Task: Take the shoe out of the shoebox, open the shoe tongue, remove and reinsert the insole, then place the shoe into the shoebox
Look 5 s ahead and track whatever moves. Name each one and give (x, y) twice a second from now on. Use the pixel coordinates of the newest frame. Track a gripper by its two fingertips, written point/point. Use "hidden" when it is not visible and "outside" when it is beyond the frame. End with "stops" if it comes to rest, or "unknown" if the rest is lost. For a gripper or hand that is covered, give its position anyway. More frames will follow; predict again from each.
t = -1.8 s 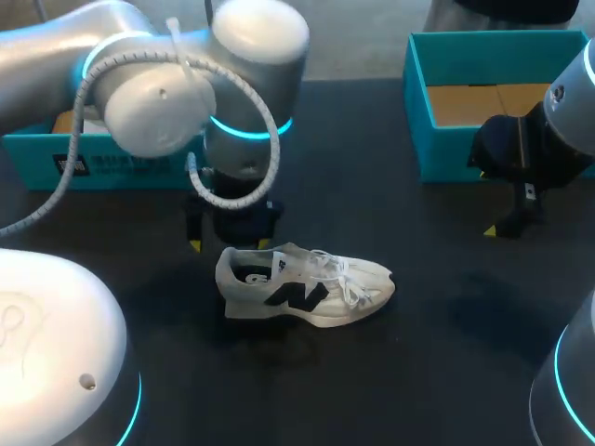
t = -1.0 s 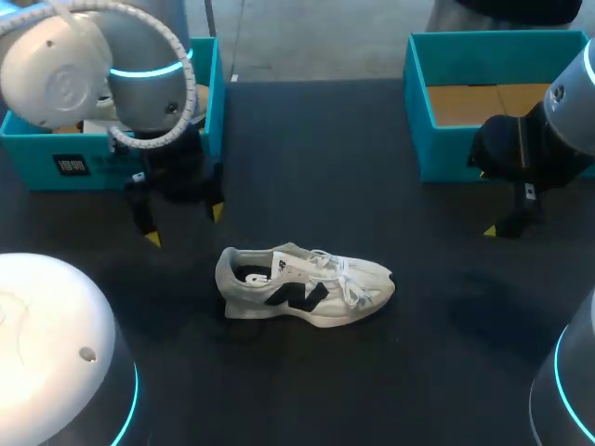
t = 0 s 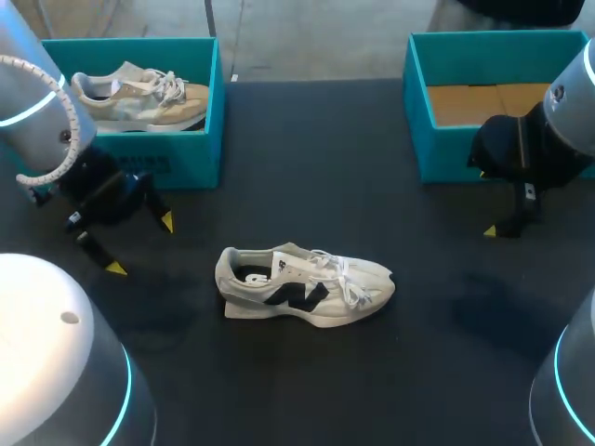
robot's left gripper: (166, 232)/(126, 270) (164, 234)/(127, 274) (133, 225)/(110, 270) (118, 235)/(103, 280) (130, 249)/(119, 294) (164, 253)/(155, 296) (188, 258)/(181, 301) (188, 258)/(181, 301) (199, 258)/(192, 301) (225, 262)/(217, 303) (245, 268)/(237, 308)

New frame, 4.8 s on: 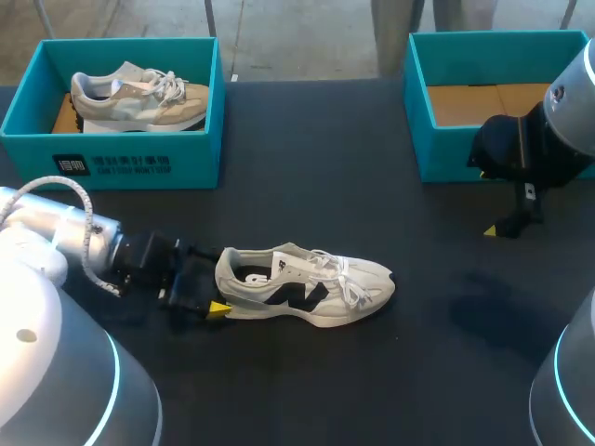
robot's left gripper: (239, 268)/(230, 308) (249, 269)/(244, 309) (247, 270)/(244, 307) stops
robot's right gripper: (491, 233)/(488, 181) (491, 233)/(488, 181) (491, 233)/(488, 181) (491, 233)/(488, 181) (491, 233)/(488, 181) (453, 237)/(461, 188) (392, 235)/(426, 197) (356, 242)/(404, 217) (314, 248)/(366, 231) (296, 252)/(349, 233) (293, 246)/(348, 242)

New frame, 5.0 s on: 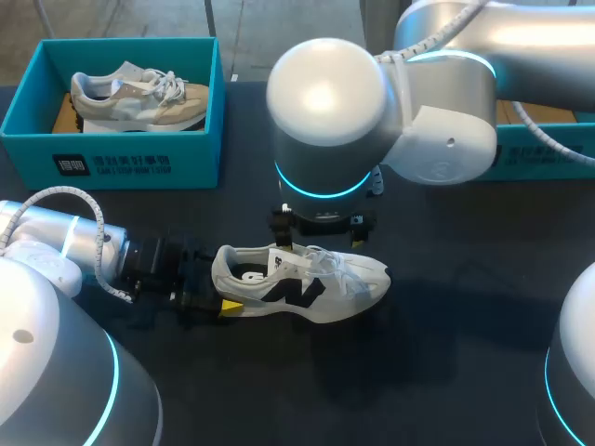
robot's right gripper: (293, 246)/(348, 242) (283, 252)/(337, 248) (267, 261)/(320, 253) (257, 266)/(308, 257) (266, 268)/(313, 254) (277, 268)/(322, 250) (292, 260)/(328, 242) (317, 246)/(328, 241) (344, 243)/(345, 243) (367, 257)/(368, 257) (370, 273)/(381, 270)

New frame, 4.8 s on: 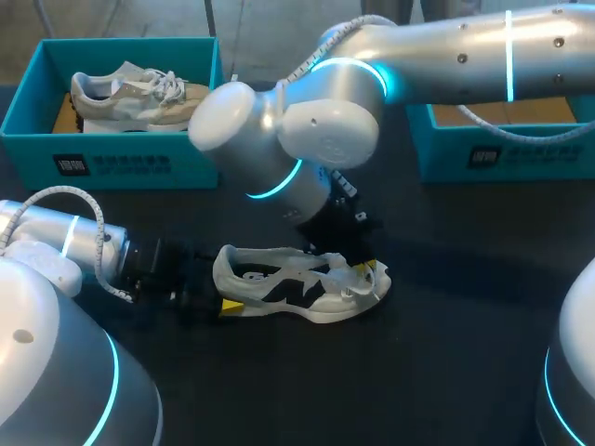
robot's right gripper: (373, 268)/(374, 268) (362, 269)/(392, 261) (322, 238)/(371, 229) (295, 225)/(333, 216) (277, 237)/(279, 236) (262, 255)/(262, 255) (266, 257)/(266, 257) (266, 263)/(266, 263) (272, 258)/(272, 258) (265, 259)/(265, 259) (272, 267)/(272, 267)

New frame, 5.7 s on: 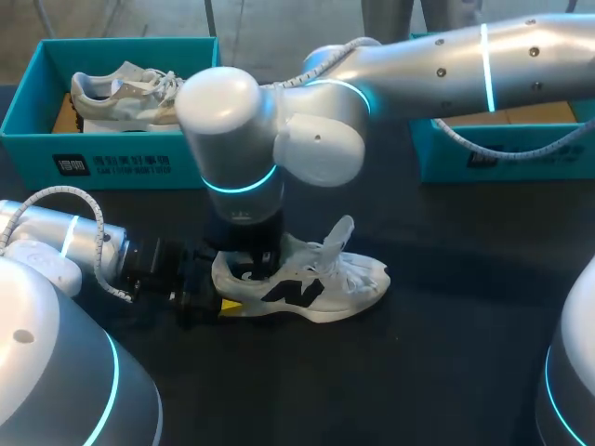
robot's right gripper: (275, 275)/(275, 272) (273, 284)/(275, 272) (271, 290)/(273, 283) (273, 290)/(273, 290) (278, 293)/(278, 293) (279, 272)/(279, 272) (273, 271)/(273, 271) (270, 290)/(273, 273) (267, 293)/(273, 267) (268, 296)/(273, 270) (267, 290)/(268, 286)

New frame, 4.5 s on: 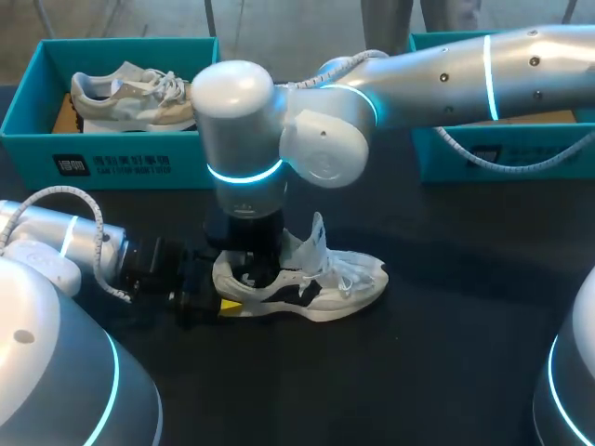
black insole: (297, 285) (297, 285) (299, 283) (301, 278) (303, 272) (300, 266) (286, 261) (274, 257) (270, 257) (265, 257) (262, 257)
robot's right gripper: (268, 296)/(273, 270) (267, 290)/(268, 286) (274, 286)/(275, 283) (281, 266)/(281, 263) (292, 259)/(292, 257) (282, 253)/(282, 252) (256, 246)/(256, 244) (238, 245)/(238, 243) (232, 255)/(235, 239) (246, 241)/(247, 226) (256, 245)/(254, 235)

